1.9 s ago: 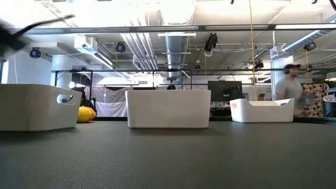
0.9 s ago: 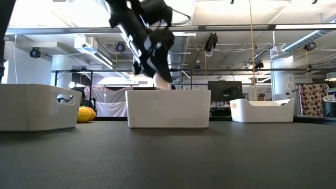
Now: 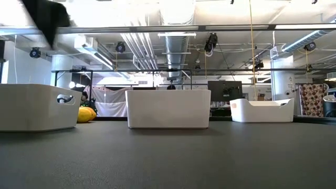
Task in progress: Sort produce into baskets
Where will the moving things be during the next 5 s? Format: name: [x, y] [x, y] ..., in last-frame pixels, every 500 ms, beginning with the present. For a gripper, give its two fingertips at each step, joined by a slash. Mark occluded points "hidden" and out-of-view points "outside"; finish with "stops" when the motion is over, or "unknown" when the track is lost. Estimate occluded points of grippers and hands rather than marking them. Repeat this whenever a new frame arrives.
round orange: hidden hidden hidden [21, 77] [93, 69] [136, 79] hidden hidden hidden hidden hidden
left gripper: [51, 49]/[54, 46] outside outside [15, 85]/[30, 71] [84, 80]/[99, 71] [131, 84]/[141, 84] [152, 104]/[163, 103] [146, 91]/[163, 88] [144, 47]/[152, 37] [115, 56]/[125, 51] [103, 80]/[115, 78]
right gripper: outside outside outside outside outside outside outside outside outside [160, 70]/[167, 70] [156, 92]/[166, 94]

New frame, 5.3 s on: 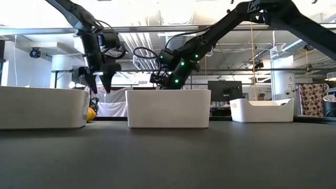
round orange: hidden hidden [194, 51] [228, 62] [255, 82] [258, 98] hidden hidden hidden hidden hidden
orange-yellow lemon: [87, 114] [87, 114] [87, 114] [105, 113] [122, 113] [129, 114] [129, 114] hidden hidden hidden hidden
left gripper: [96, 94]/[109, 93] [89, 101]/[101, 101] [81, 108]/[93, 108] [99, 112]/[111, 110] [126, 110]/[137, 108] [138, 108]/[146, 106] [120, 113]/[127, 113] [112, 119]/[119, 119] [137, 115]/[146, 114] [149, 108]/[158, 107] [137, 96]/[142, 95]
right gripper: [153, 105]/[165, 109] [171, 83]/[182, 84] [189, 60]/[200, 59] [224, 69]/[237, 64] [251, 89]/[264, 82] [250, 95]/[264, 90] [239, 73]/[255, 70] [229, 51]/[244, 51] [213, 64]/[225, 63] [194, 84]/[205, 84] [182, 101]/[195, 104]

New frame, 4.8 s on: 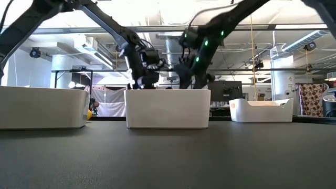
orange-yellow lemon: hidden hidden hidden hidden [219, 74] [234, 83] [258, 98] [281, 113] [316, 113] [312, 114] [312, 114]
left gripper: [145, 104]/[151, 103] [124, 85]/[129, 84] [93, 89]/[98, 89] [87, 94]/[91, 94] [82, 104]/[89, 104] [80, 108]/[88, 108] [79, 110]/[89, 110] [78, 111]/[89, 111] [80, 115]/[88, 114] [127, 97]/[134, 95] [162, 102]/[172, 99]
right gripper: [181, 96]/[195, 98] [183, 110]/[195, 112] [177, 110]/[190, 112] [188, 113]/[202, 113] [203, 89]/[218, 85] [217, 84]/[233, 78] [232, 91]/[247, 85] [247, 99]/[261, 92] [238, 68]/[254, 68] [234, 64]/[250, 63] [274, 84]/[294, 78]

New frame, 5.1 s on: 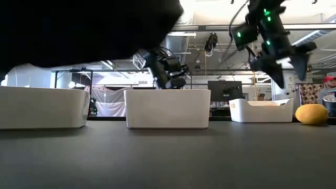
orange-yellow lemon: [312, 114] [315, 114] [310, 114] [279, 100] [248, 87] hidden hidden hidden hidden hidden hidden
left gripper: [170, 103]/[180, 100] [168, 107]/[181, 105] [170, 95]/[179, 90] [161, 75]/[168, 69] [148, 58]/[153, 50] [131, 55]/[136, 48] [127, 36]/[130, 23] [120, 35]/[125, 23] [107, 61]/[116, 53] [91, 81]/[102, 77] [77, 100]/[88, 100]
right gripper: [282, 88]/[303, 81] [299, 112]/[319, 103] [308, 124]/[322, 111] [275, 109]/[289, 100] [240, 93]/[255, 89] [232, 94]/[249, 92] [175, 83]/[185, 84] [169, 104]/[181, 107] [172, 109]/[182, 111] [188, 92]/[198, 93] [213, 63]/[226, 60]

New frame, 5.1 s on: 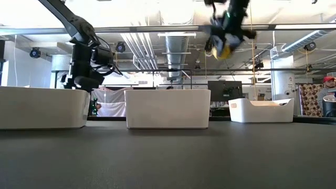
left gripper: [75, 103]/[86, 105] [66, 104]/[83, 107] [57, 105]/[80, 108] [51, 110]/[78, 113] [52, 117]/[77, 120] [51, 106]/[66, 109] [38, 75]/[49, 78] [18, 61]/[26, 63] [26, 67]/[34, 63] [68, 86]/[81, 83] [86, 107]/[101, 108]
right gripper: [218, 57]/[231, 53] [222, 64]/[235, 63] [226, 72]/[240, 73] [231, 75]/[244, 79] [235, 74]/[249, 78] [234, 75]/[247, 79] [228, 72]/[241, 76] [225, 71]/[238, 75] [225, 71]/[238, 75] [225, 72]/[238, 78] [222, 75]/[235, 81]

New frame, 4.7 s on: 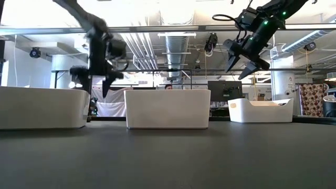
small dark produce item: [88, 119] [88, 119] [90, 119] [91, 119] [92, 119] [93, 119] [100, 76] [72, 78] hidden hidden hidden
left gripper: [87, 97]/[104, 98] [85, 113]/[99, 115] [95, 115]/[102, 116] [100, 114]/[103, 114] [96, 117]/[100, 117] [92, 121]/[96, 121] [97, 79]/[102, 79] [70, 81]/[75, 81] [60, 92]/[65, 92] [55, 50]/[58, 39] outside
right gripper: [226, 72]/[239, 80] [220, 77]/[233, 82] [212, 82]/[224, 85] [210, 86]/[221, 88] [213, 89]/[224, 91] [215, 92]/[226, 94] [216, 87]/[227, 91] [209, 74]/[220, 82] [223, 33]/[228, 36] [222, 22]/[228, 28] [198, 19]/[219, 41]

